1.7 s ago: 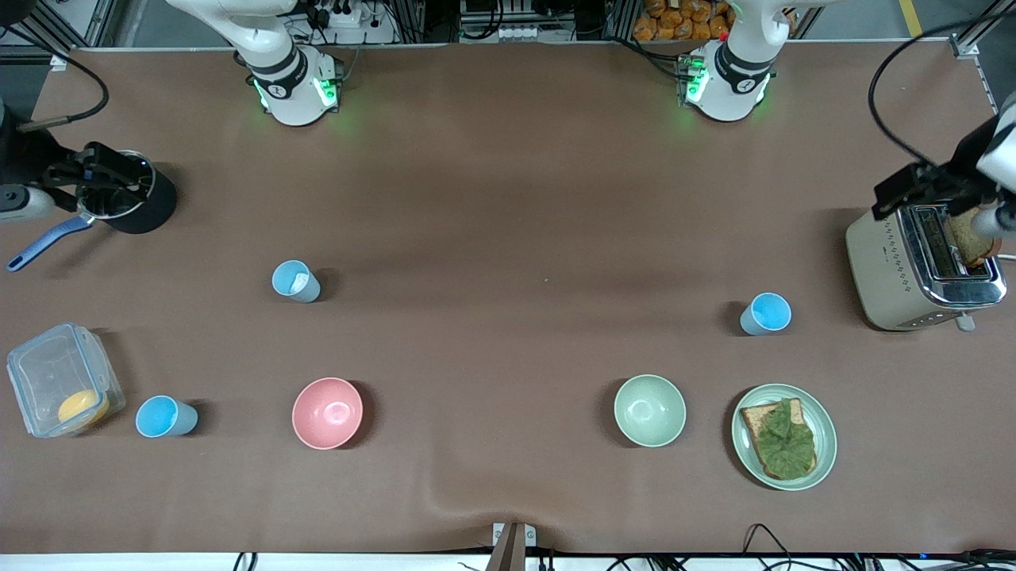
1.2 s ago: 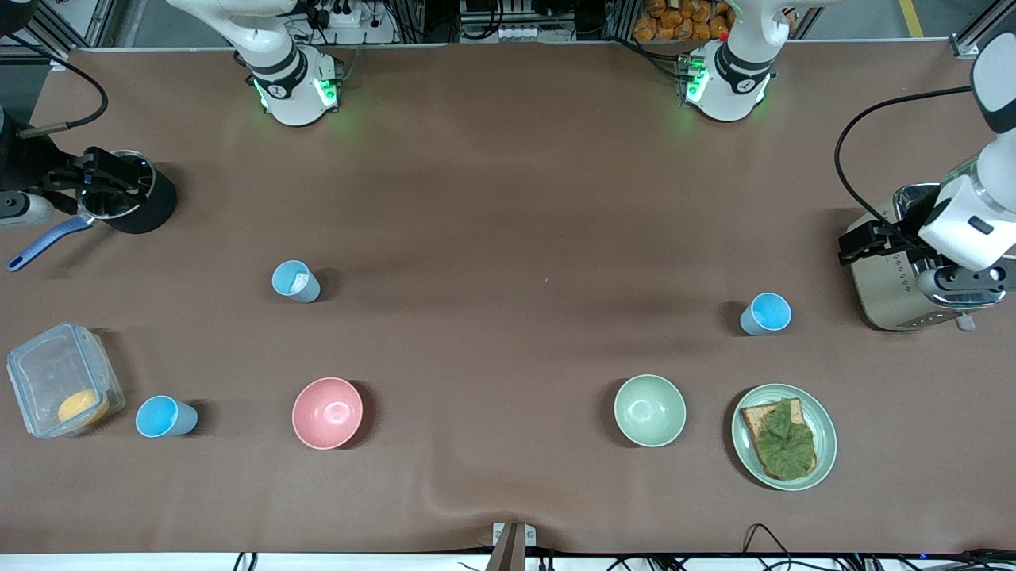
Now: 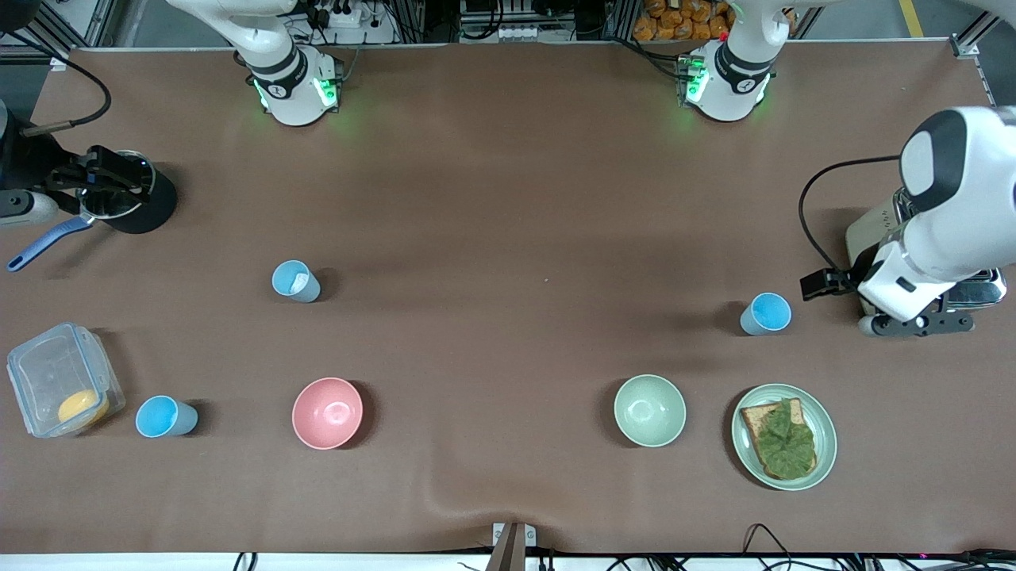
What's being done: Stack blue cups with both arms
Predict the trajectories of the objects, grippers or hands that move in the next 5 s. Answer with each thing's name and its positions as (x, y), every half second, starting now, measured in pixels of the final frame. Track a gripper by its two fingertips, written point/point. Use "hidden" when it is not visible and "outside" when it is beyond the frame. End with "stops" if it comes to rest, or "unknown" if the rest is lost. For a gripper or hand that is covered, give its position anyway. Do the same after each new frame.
pale blue cup: (295, 281) (295, 281) (295, 281) (295, 281) (295, 281) (295, 281) (295, 281) (295, 285) (307, 285) (406, 254) (493, 234)
bright blue cup: (765, 314) (765, 314) (765, 314) (765, 314) (765, 314) (765, 314) (766, 315) (770, 321) (768, 316) (742, 313) (719, 309)
robot's left gripper: (807, 297)/(861, 294) (788, 318)/(838, 315) (775, 321)/(822, 320) (764, 313)/(809, 312) (764, 313)/(807, 312) (769, 314)/(797, 314) (780, 315)/(782, 315) (782, 323)/(784, 323) (786, 317)/(788, 317) (768, 316)/(769, 316) (733, 310)/(735, 310)
robot's right gripper: (82, 208)/(146, 198) (79, 208)/(142, 198) (147, 239)/(203, 226) (211, 263)/(259, 252) (246, 261)/(289, 251) (248, 275)/(290, 267) (260, 284)/(292, 279) (277, 287)/(278, 287) (288, 289)/(289, 289) (389, 262)/(390, 261) (477, 228)/(479, 228)

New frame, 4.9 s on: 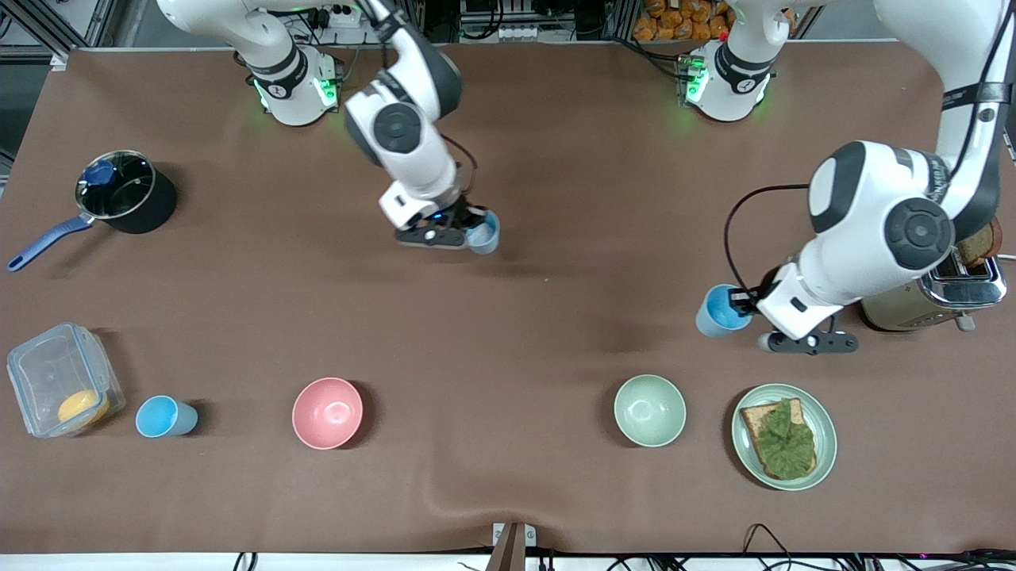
pale blue cup: (481, 232) (529, 239) (535, 242) stops
bright blue cup: (722, 311) (709, 303) (681, 296) (652, 288) (607, 270) (562, 253) (540, 243) stops
robot's left gripper: (743, 313)/(744, 313) (726, 304)/(728, 303) (718, 295)/(719, 295) (671, 287)/(672, 287) (626, 268)/(628, 267) (579, 246)/(581, 245) (557, 234)/(559, 233) (556, 227)/(558, 227) (548, 232)/(560, 230) (563, 252)/(610, 244) (697, 243)/(753, 228)
robot's right gripper: (461, 231)/(462, 231) (512, 236)/(513, 236) (519, 244)/(529, 247) (485, 247)/(522, 256) (380, 257)/(425, 261) (250, 225)/(300, 222) (179, 202)/(231, 199) (125, 223)/(183, 224) (106, 236)/(163, 238) (93, 230)/(150, 234) (91, 227)/(148, 231)

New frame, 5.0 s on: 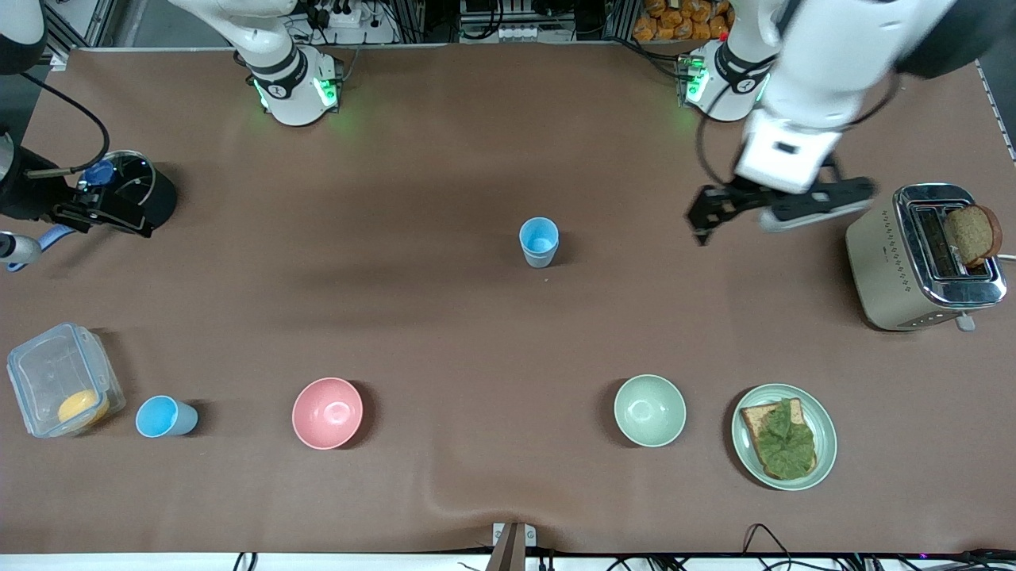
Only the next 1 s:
robot's left gripper: (703, 243)/(759, 228) (776, 233)/(837, 218) (842, 221)/(908, 216)
robot's right gripper: (91, 227)/(149, 231) (90, 227)/(147, 231) (64, 226)/(128, 231)

